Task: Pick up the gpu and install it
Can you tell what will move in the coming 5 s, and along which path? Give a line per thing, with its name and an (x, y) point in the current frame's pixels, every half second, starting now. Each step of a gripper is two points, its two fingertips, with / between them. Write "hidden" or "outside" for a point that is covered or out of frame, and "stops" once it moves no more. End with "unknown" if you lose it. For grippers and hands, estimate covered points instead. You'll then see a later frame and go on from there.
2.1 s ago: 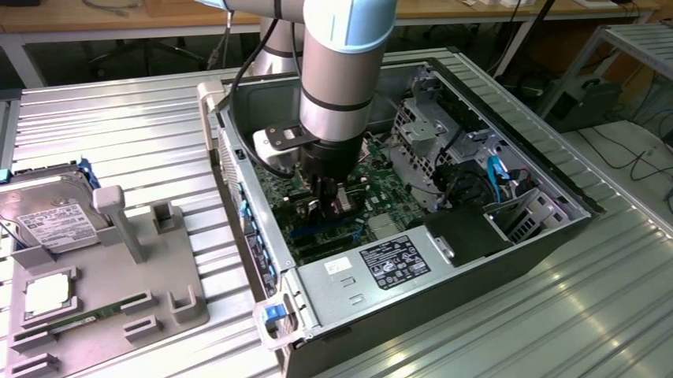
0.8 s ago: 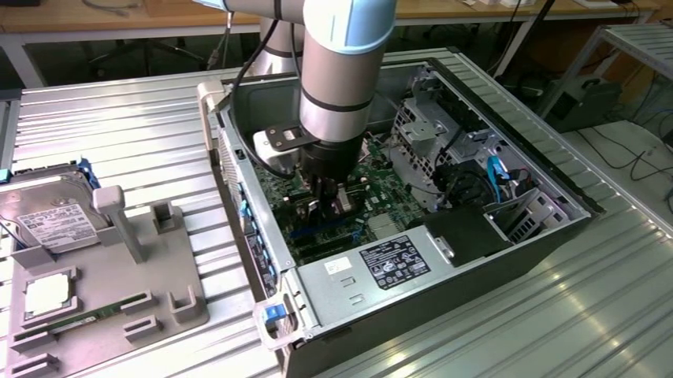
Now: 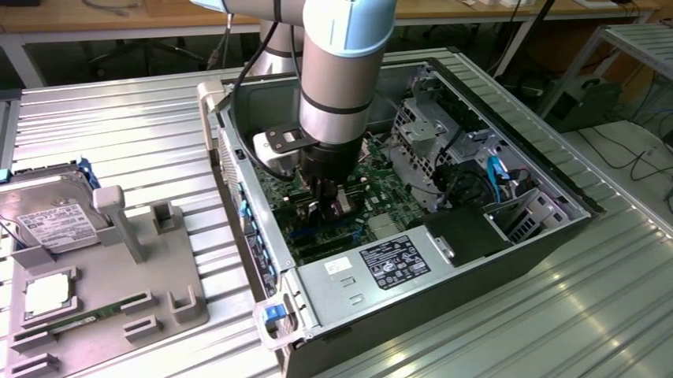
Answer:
gripper: (316, 212)/(321, 221) (316, 212)/(321, 221) (316, 212)/(321, 222) (315, 214)/(320, 224) (315, 215)/(320, 224) (315, 215)/(320, 224) (314, 208)/(323, 224) (316, 197)/(325, 214) (318, 188)/(328, 205) (320, 192)/(326, 202) (323, 196)/(323, 197)

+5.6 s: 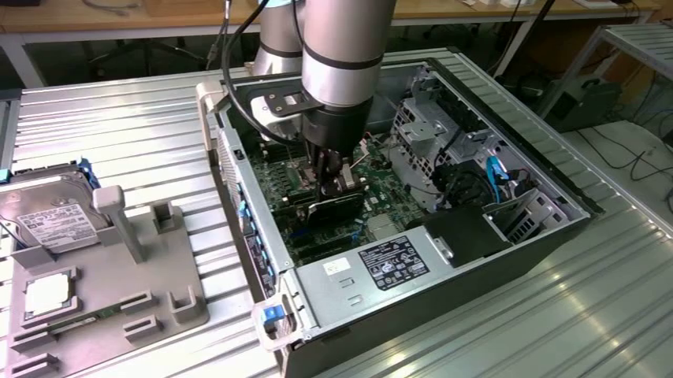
gripper: (323, 196)/(323, 197) (321, 197)/(321, 197) (313, 199)/(313, 199) (304, 201)/(305, 202) (292, 204)/(292, 205) (280, 198)/(280, 198) (271, 196)/(272, 197) (268, 194)/(268, 195) (270, 201)/(270, 202) (267, 211)/(267, 212) (270, 209)/(271, 209)

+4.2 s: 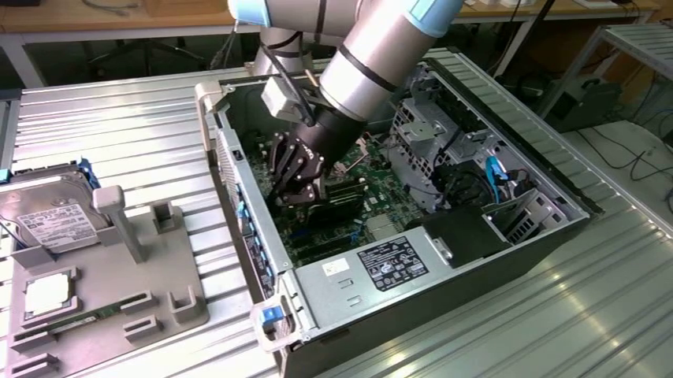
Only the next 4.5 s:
gripper: (267, 206)/(268, 206) (268, 211)/(268, 211) (272, 206)/(272, 206) (273, 204)/(273, 204) (278, 204)/(278, 204) (283, 203)/(284, 204) (289, 203)/(289, 203) (293, 202)/(293, 202) (293, 198)/(293, 199) (294, 196)/(295, 196)

